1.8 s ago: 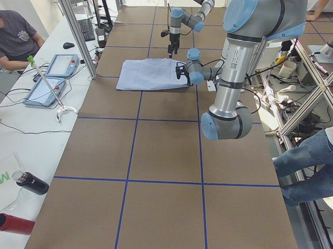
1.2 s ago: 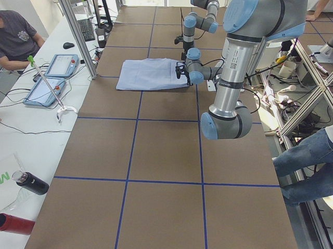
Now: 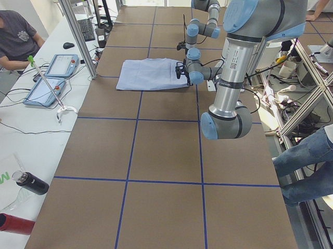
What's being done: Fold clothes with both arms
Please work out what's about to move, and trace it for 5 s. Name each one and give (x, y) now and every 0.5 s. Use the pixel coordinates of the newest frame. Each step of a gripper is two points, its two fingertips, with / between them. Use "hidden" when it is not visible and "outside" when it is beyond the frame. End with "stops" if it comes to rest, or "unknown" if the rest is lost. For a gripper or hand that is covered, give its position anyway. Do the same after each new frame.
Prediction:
light blue shirt: (152, 75) (152, 75) (152, 75) (152, 75) (153, 75) (158, 74) (162, 74) (168, 74) (176, 75) stops
robot's left gripper: (188, 85)/(188, 85) (188, 85)/(188, 85) (188, 85)/(188, 85) (188, 85)/(188, 85) (188, 85)/(188, 85) (189, 82)/(189, 82) (191, 76)/(191, 76) (203, 70)/(203, 70) (212, 67)/(212, 67) (203, 66)/(203, 66) (187, 72)/(187, 72)
robot's right gripper: (186, 69)/(191, 63) (186, 70)/(191, 64) (187, 70)/(192, 64) (187, 70)/(191, 66) (188, 68)/(189, 67) (188, 65)/(188, 65) (193, 61)/(193, 61) (204, 54)/(204, 54) (209, 47)/(209, 47) (197, 50)/(197, 50) (183, 50)/(183, 50)

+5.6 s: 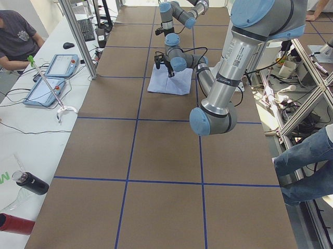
light blue shirt: (171, 76) (168, 76) (164, 75) stops
robot's left gripper: (170, 77)/(170, 77) (165, 78)/(165, 78) (158, 80)/(158, 80) (156, 81)/(156, 81) (151, 85)/(149, 78) (147, 91)/(146, 81) (142, 98)/(143, 87) (141, 99)/(142, 87) (142, 99)/(142, 87) (141, 98)/(142, 87) (129, 109)/(133, 97)
robot's right gripper: (173, 54)/(173, 54) (167, 58)/(167, 58) (160, 58)/(160, 58) (157, 62)/(157, 62) (149, 59)/(154, 56) (151, 62)/(157, 58) (161, 73)/(164, 67) (158, 79)/(161, 73) (149, 79)/(150, 72) (138, 75)/(140, 68) (130, 50)/(131, 44)

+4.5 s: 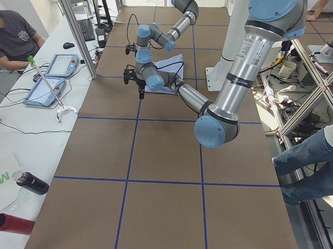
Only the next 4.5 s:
robot's left gripper: (141, 98)/(141, 87) (127, 111)/(132, 99) (115, 150)/(124, 136) (117, 176)/(125, 160) (117, 181)/(125, 165) (129, 186)/(136, 169) (145, 182)/(150, 165) (149, 175)/(153, 158) (150, 171)/(154, 154) (150, 170)/(154, 153)
robot's right gripper: (137, 74)/(139, 67) (129, 48)/(131, 41) (137, 19)/(136, 14) (154, 6)/(152, 1) (160, 5)/(159, 1) (165, 6)/(163, 2) stops

